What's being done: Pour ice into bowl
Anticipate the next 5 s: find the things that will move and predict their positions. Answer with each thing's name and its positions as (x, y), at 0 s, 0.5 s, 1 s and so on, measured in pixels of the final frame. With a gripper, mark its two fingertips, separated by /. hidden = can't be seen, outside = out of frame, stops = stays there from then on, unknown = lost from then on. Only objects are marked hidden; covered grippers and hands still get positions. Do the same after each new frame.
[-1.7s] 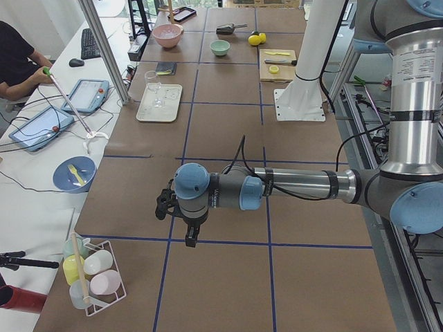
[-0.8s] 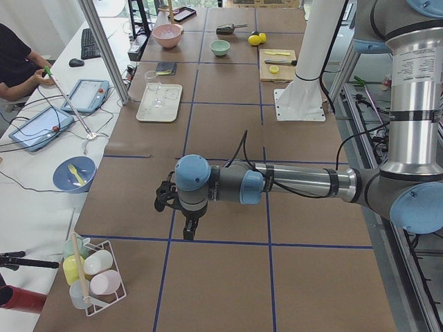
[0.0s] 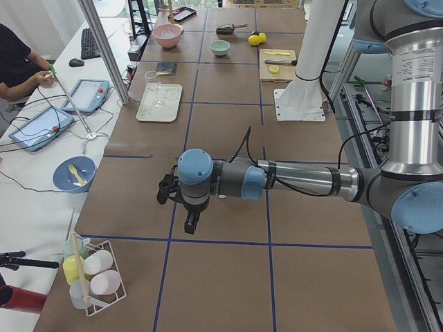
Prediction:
green bowl: (220, 48) (220, 48) (220, 48) (220, 48) (220, 48) (220, 51) (218, 63) (216, 75) (216, 84) (218, 90) (221, 97)
robot's left gripper: (193, 228)/(200, 204) (194, 223)/(202, 200) (194, 223)/(204, 199) (195, 221)/(204, 198) (195, 221)/(204, 197) (194, 220)/(204, 196) (192, 212)/(201, 189) (198, 193)/(205, 171) (204, 182)/(211, 163) (208, 183)/(214, 163) (211, 181)/(217, 162)
robot's right gripper: (220, 8)/(219, 3) (220, 15)/(219, 10) (218, 32)/(217, 27) (217, 43)/(217, 38) (220, 47)/(220, 43) (218, 48)/(218, 47) (215, 56)/(215, 56) (216, 74)/(216, 73) (221, 87)/(221, 87) (223, 93)/(223, 92) (224, 95)/(225, 95)

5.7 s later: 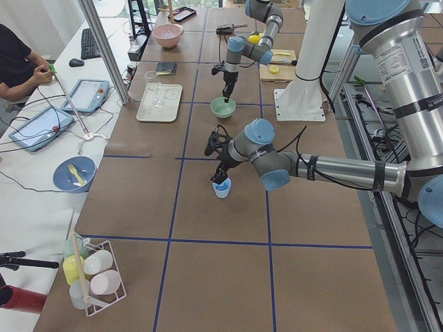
robot's left gripper: (213, 180)/(218, 161) (219, 175)/(223, 156) (224, 172)/(228, 155) (226, 175)/(229, 158) (232, 180)/(232, 163) (231, 192)/(231, 174) (233, 189)/(234, 172) (233, 196)/(234, 180) (231, 200)/(231, 183) (227, 200)/(227, 183) (221, 200)/(221, 184)
robot's right gripper: (226, 104)/(227, 103) (221, 96)/(227, 91) (216, 71)/(222, 67) (214, 61)/(220, 57) (213, 60)/(219, 57) (213, 60)/(219, 57) (214, 61)/(220, 57) (211, 55)/(217, 52) (209, 48)/(214, 43) (211, 43)/(214, 37) (212, 42)/(214, 35)

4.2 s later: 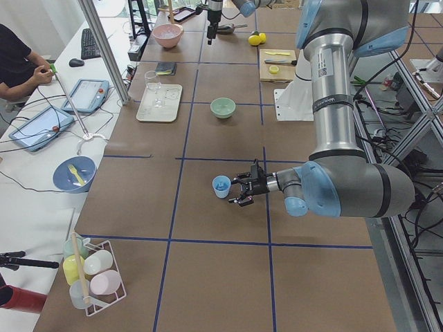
light blue cup: (221, 187) (221, 187) (220, 188) (218, 188) (217, 188) (215, 173) (213, 146) (211, 119) (212, 107) (214, 106) (217, 106)
robot's left gripper: (228, 201)/(229, 184) (226, 199)/(226, 182) (220, 200)/(220, 183) (216, 198)/(216, 182) (214, 199)/(214, 184) (208, 187)/(210, 176) (202, 146)/(207, 139) (203, 117)/(208, 114) (206, 108)/(211, 111) (207, 104)/(212, 112) (209, 100)/(213, 111)

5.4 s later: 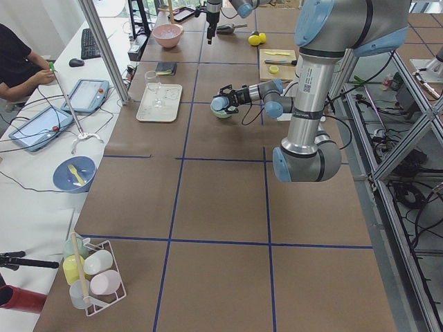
light blue cup: (220, 103) (221, 103) (222, 103) (223, 115) (223, 128) (224, 140) (223, 160) (221, 180) (221, 182) (220, 185) (219, 186)
robot's left gripper: (213, 99)/(217, 111) (216, 100)/(219, 112) (215, 98)/(219, 109) (215, 105)/(219, 109) (217, 124)/(220, 121) (220, 147)/(222, 140) (218, 174)/(220, 164) (216, 189)/(217, 177) (216, 190)/(217, 178) (216, 193)/(217, 182) (215, 195)/(216, 184)

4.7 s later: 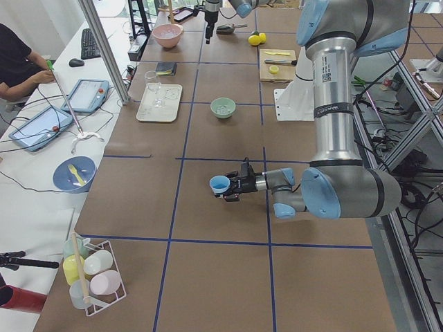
robot's left gripper: (215, 195)/(216, 183) (215, 196)/(216, 184) (215, 197)/(216, 185) (215, 197)/(216, 186) (216, 195)/(218, 180) (216, 198)/(219, 182) (221, 202)/(225, 186) (227, 202)/(233, 187) (237, 204)/(246, 191) (235, 217)/(246, 204) (207, 223)/(220, 210)
robot's right gripper: (208, 45)/(211, 39) (208, 46)/(211, 39) (208, 46)/(211, 39) (208, 46)/(211, 39) (208, 46)/(211, 39) (208, 46)/(211, 39) (208, 46)/(211, 39) (208, 46)/(211, 39) (208, 46)/(211, 39) (210, 48)/(212, 41) (215, 57)/(217, 50)

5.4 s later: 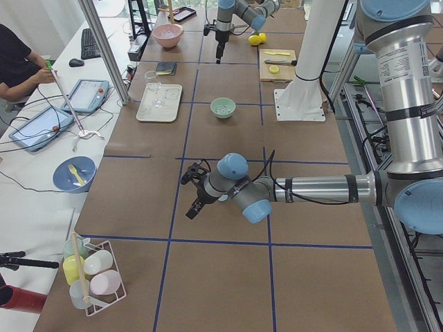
green bowl: (223, 108) (223, 108) (223, 108) (222, 106) (221, 95) (219, 84) (219, 70) (221, 55) (222, 43) (223, 47) (224, 50)
ice cubes: (222, 109) (222, 109) (222, 109) (222, 107) (220, 96) (218, 86) (218, 72) (220, 57) (221, 45) (222, 49) (223, 52)
robot's left gripper: (184, 213)/(195, 195) (175, 207)/(181, 187) (176, 201)/(182, 180) stops
robot's right gripper: (220, 70)/(223, 63) (219, 93)/(222, 85) (221, 102)/(225, 94) (227, 106)/(229, 100) (223, 101)/(223, 101) (219, 84)/(219, 83) (219, 59)/(219, 59) (221, 41)/(221, 41) (221, 41)/(221, 40) (221, 45)/(221, 45) (223, 48)/(222, 45)

